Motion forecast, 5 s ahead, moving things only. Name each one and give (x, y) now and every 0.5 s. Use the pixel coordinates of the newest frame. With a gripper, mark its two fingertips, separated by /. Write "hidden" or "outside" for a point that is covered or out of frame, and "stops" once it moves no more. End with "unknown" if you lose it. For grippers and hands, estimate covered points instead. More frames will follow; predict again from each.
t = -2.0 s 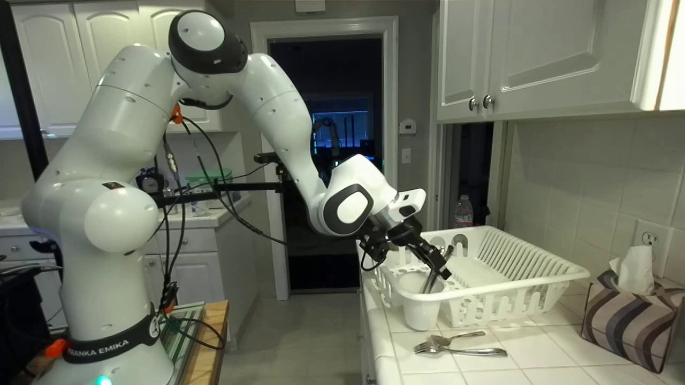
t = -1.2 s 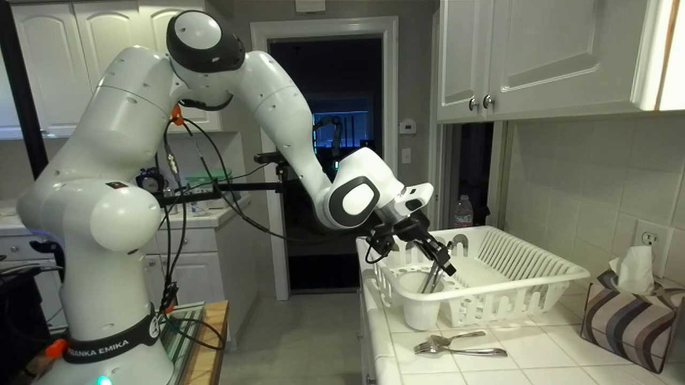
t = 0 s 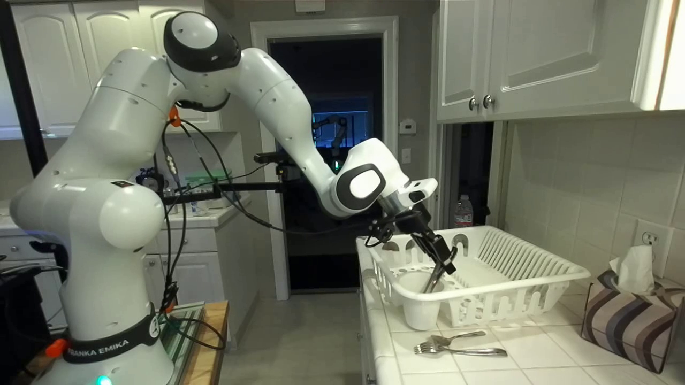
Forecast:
metal fork: (431, 283) (431, 283) (431, 283) (429, 282) (427, 279) (428, 274) (433, 264) (439, 251) (445, 237) (445, 236) (445, 246)
metal spoon: (428, 282) (428, 282) (428, 282) (426, 280) (424, 276) (427, 270) (431, 259) (437, 246) (443, 233) (443, 233) (443, 243)
gripper: (452, 270)/(444, 266) (453, 272)/(438, 265) (447, 270)/(435, 264) (443, 268)/(437, 266) (443, 266)/(442, 266) (443, 262)/(442, 261) (450, 249)/(449, 249) (457, 235)/(456, 235) (467, 222)/(465, 221) (466, 222)/(465, 221) (470, 238)/(469, 237)

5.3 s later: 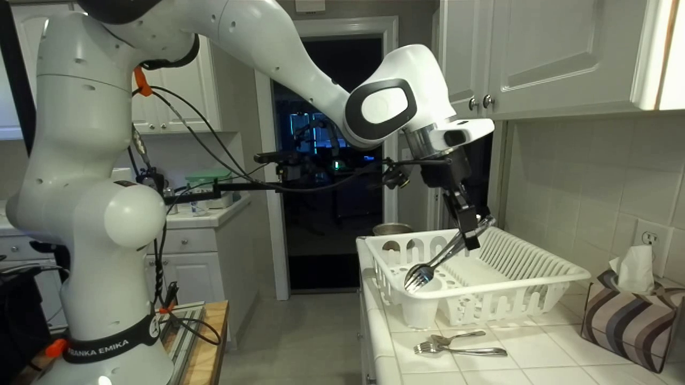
metal fork: (446, 255) (445, 279) (450, 299) (457, 317) (463, 335) (471, 342) (479, 349) (475, 354) (473, 361) (477, 369) (481, 376)
metal spoon: (443, 251) (442, 276) (447, 295) (453, 312) (459, 328) (465, 336) (471, 343) (465, 346) (459, 352) (457, 360) (455, 368)
gripper: (475, 247)/(474, 246) (475, 270)/(474, 269) (479, 302)/(477, 300) (491, 312)/(490, 310) (494, 330)/(492, 328) (502, 342)/(500, 339) (512, 350)/(511, 347) (509, 362)/(508, 360) (505, 376)/(504, 374) (507, 381)/(505, 377) (521, 375)/(511, 357)

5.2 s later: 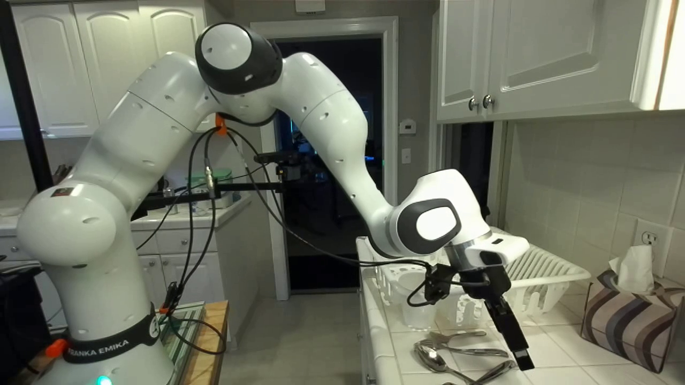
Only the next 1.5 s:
gripper: (527, 367)/(514, 344) (535, 325)/(519, 301) (486, 281)/(473, 261) (450, 262)/(439, 244)

